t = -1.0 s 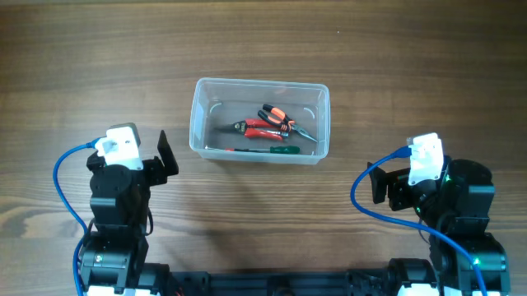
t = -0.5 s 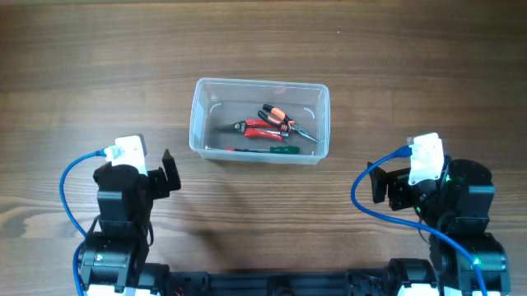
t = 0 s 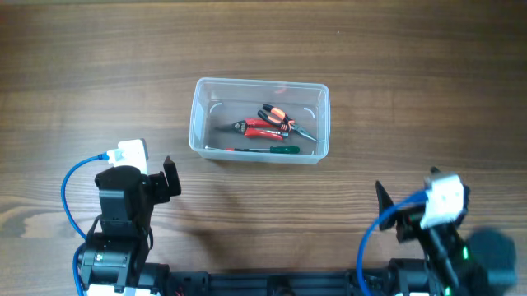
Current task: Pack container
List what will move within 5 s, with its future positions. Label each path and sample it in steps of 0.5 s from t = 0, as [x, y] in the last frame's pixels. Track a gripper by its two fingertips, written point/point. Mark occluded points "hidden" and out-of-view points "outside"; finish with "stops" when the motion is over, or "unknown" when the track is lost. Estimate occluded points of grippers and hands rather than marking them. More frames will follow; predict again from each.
robot's left gripper: [122, 166]/[167, 160] [122, 166]/[167, 160] [122, 166]/[167, 160] [122, 166]/[167, 160] [124, 169]/[169, 163] [117, 172]/[165, 170] [136, 155]/[177, 153] [149, 157]/[189, 158] stops
robot's right gripper: [378, 181]/[429, 168] [366, 155]/[417, 138] [369, 155]/[417, 145] stops

